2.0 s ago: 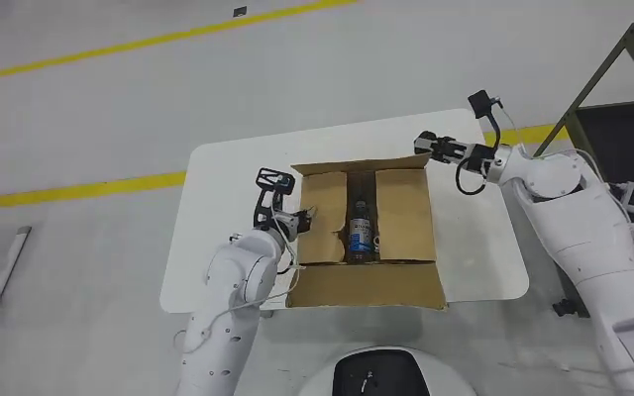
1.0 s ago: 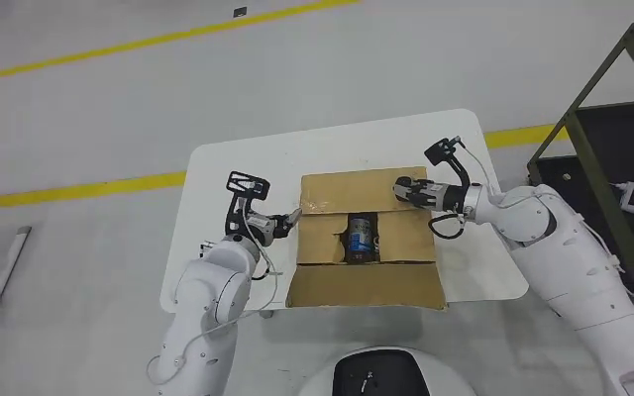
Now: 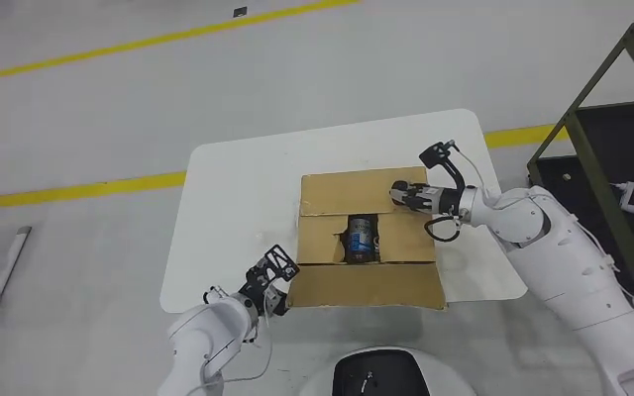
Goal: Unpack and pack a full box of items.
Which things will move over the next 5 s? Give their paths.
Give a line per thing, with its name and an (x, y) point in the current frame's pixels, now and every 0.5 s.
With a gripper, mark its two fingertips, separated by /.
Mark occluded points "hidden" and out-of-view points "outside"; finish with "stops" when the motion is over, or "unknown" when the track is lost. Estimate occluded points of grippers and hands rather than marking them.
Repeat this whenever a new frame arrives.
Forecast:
clear packing tape strip: (275, 227) (275, 227) (275, 227) (275, 227) (275, 227) (275, 227) (278, 218) (281, 209) (289, 201) (306, 190) (328, 184)
robot's left gripper: (264, 254)/(304, 299) (263, 220)/(312, 259) (261, 203)/(312, 233) (259, 208)/(310, 236) (247, 207)/(300, 232) (232, 211)/(284, 236) (255, 219)/(301, 245) (249, 204)/(300, 217) (247, 193)/(300, 201) (266, 162)/(324, 179) (317, 147)/(373, 181)
robot's right gripper: (389, 193)/(389, 192) (391, 184)/(392, 184) (397, 179)/(397, 178) (378, 201)/(378, 201) (374, 204)/(374, 204) (376, 204)/(377, 204) (378, 204)/(378, 204) (377, 204)/(377, 204) (377, 204)/(377, 204) (382, 199)/(382, 199) (444, 163)/(444, 163)

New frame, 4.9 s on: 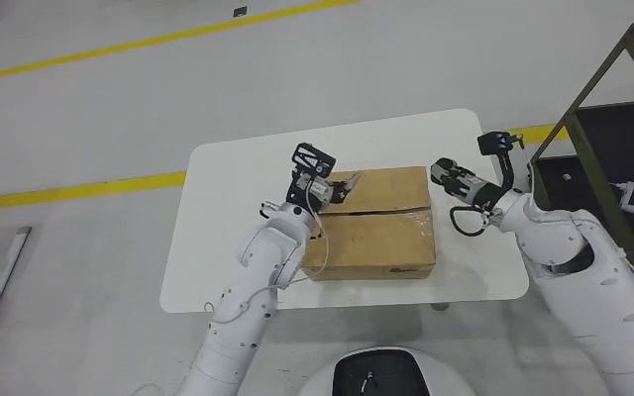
clear packing tape strip: (328, 184) (331, 184) (334, 183) (337, 182) (340, 181) (344, 179) (345, 179) (346, 180) (349, 183) (355, 191) (360, 197)
robot's left gripper: (305, 147)/(362, 177) (367, 149)/(419, 195) (330, 139)/(388, 180) (238, 178)/(298, 200) (232, 182)/(293, 202) (232, 182)/(293, 202) (232, 182)/(293, 202) (232, 182)/(293, 202) (234, 182)/(295, 203) (252, 180)/(299, 199) (296, 186)/(297, 186)
robot's right gripper: (430, 167)/(430, 167) (473, 161)/(473, 161) (459, 164)/(468, 175) (420, 149)/(443, 164) (406, 154)/(434, 163) (373, 156)/(413, 165) (370, 166)/(381, 167) (374, 161)/(374, 161) (382, 165)/(382, 165) (392, 175)/(392, 175) (393, 194)/(394, 194)

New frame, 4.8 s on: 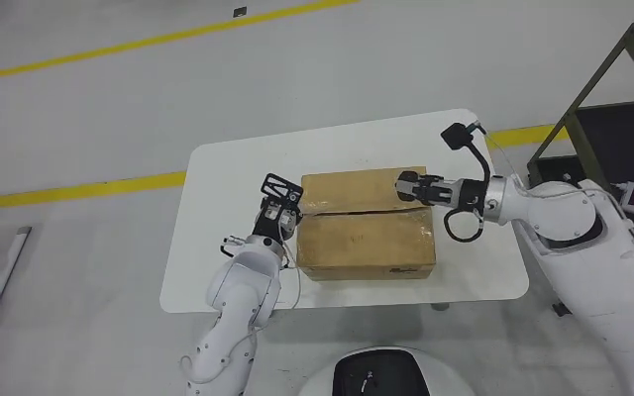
clear packing tape strip: (359, 196) (363, 198) (360, 193) (350, 186) (343, 182) (338, 180) (334, 178) (332, 179) (327, 182) (339, 189) (351, 196)
robot's left gripper: (289, 185)/(295, 188) (290, 184)/(299, 188) (261, 178)/(319, 205) (250, 180)/(310, 205) (247, 180)/(306, 204) (239, 182)/(299, 203) (235, 181)/(296, 201) (235, 181)/(296, 201) (254, 179)/(299, 196) (294, 194)/(294, 194) (310, 198)/(311, 199)
robot's right gripper: (394, 186)/(394, 186) (400, 196)/(408, 194) (436, 156)/(454, 182) (389, 162)/(420, 187) (384, 160)/(417, 192) (354, 165)/(405, 186) (345, 186)/(374, 193) (354, 185)/(354, 185) (330, 173)/(330, 173) (350, 185)/(351, 185) (363, 194)/(364, 194)

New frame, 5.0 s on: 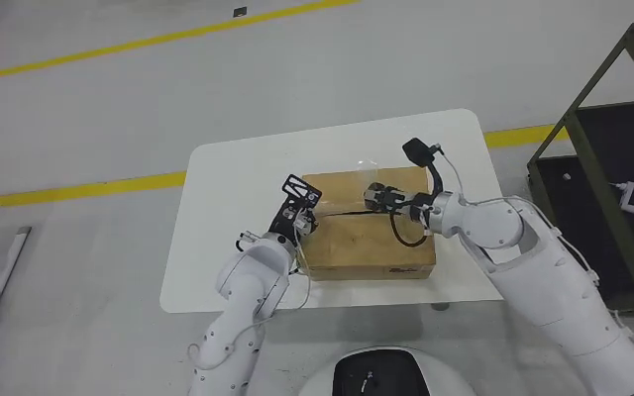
clear packing tape strip: (351, 196) (352, 198) (353, 199) (354, 201) (355, 201) (355, 201) (360, 208) (364, 215) stops
robot's left gripper: (310, 198)/(311, 199) (311, 197)/(311, 198) (320, 205)/(320, 206) (320, 209)/(321, 210) (322, 209)/(322, 210) (327, 210)/(329, 212) (357, 212)/(362, 217) (397, 215)/(407, 230) (364, 190)/(405, 242) (283, 194)/(336, 231) (277, 192)/(331, 227)
robot's right gripper: (363, 194)/(364, 194) (366, 199)/(366, 199) (367, 201)/(367, 201) (363, 203)/(371, 205) (390, 180)/(405, 190) (446, 157)/(449, 179) (454, 156)/(458, 187) (473, 153)/(470, 199) (456, 168)/(454, 218) (424, 178)/(440, 219) (401, 199)/(432, 233)

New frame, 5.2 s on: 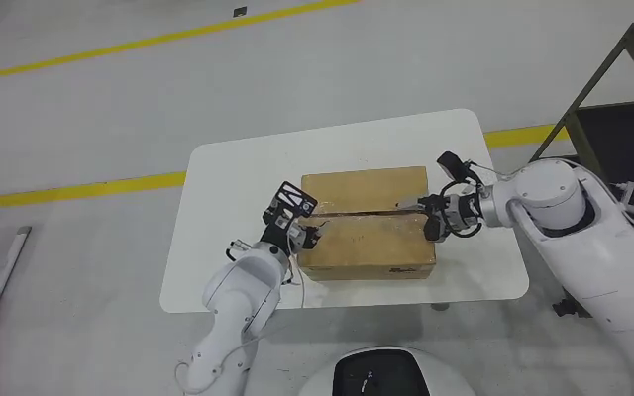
robot's left gripper: (276, 191)/(330, 226) (276, 190)/(330, 225) (272, 190)/(327, 224) (272, 188)/(323, 216) (323, 195)/(324, 195) (340, 202)/(341, 202) (342, 206)/(342, 207) (341, 207)/(342, 207) (344, 206)/(349, 210) (290, 182)/(344, 214) (221, 192)/(283, 209)
robot's right gripper: (396, 203)/(429, 235) (378, 209)/(410, 234) (385, 220)/(386, 221) (393, 201)/(394, 201) (395, 207)/(396, 208) (396, 209)/(399, 211) (394, 209)/(401, 212) (394, 200)/(409, 208) (432, 187)/(440, 195) (424, 171)/(424, 172) (384, 179)/(384, 179)

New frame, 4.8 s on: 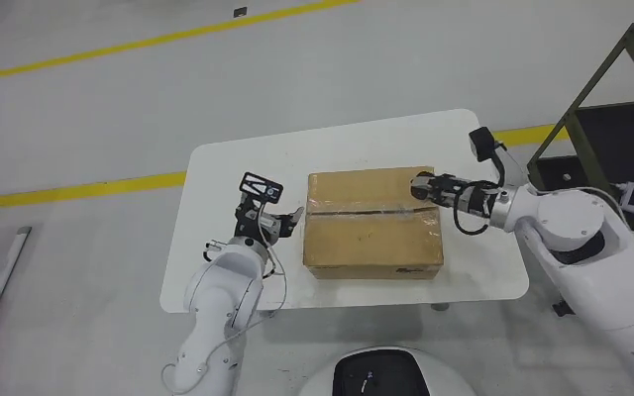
robot's left gripper: (245, 188)/(305, 211) (211, 193)/(274, 208) (213, 192)/(276, 209) (213, 192)/(276, 209) (213, 192)/(276, 209) (213, 192)/(276, 209) (198, 194)/(264, 207) (217, 186)/(280, 205) (237, 189)/(302, 217) (209, 221)/(280, 235) (201, 239)/(274, 242)
robot's right gripper: (410, 182)/(410, 182) (350, 187)/(351, 187) (348, 192)/(349, 192) (348, 207)/(349, 207) (378, 203)/(378, 203) (413, 187)/(413, 187) (329, 204)/(330, 204) (392, 193)/(392, 193) (464, 189)/(465, 189) (515, 215)/(516, 215) (518, 214)/(518, 214)

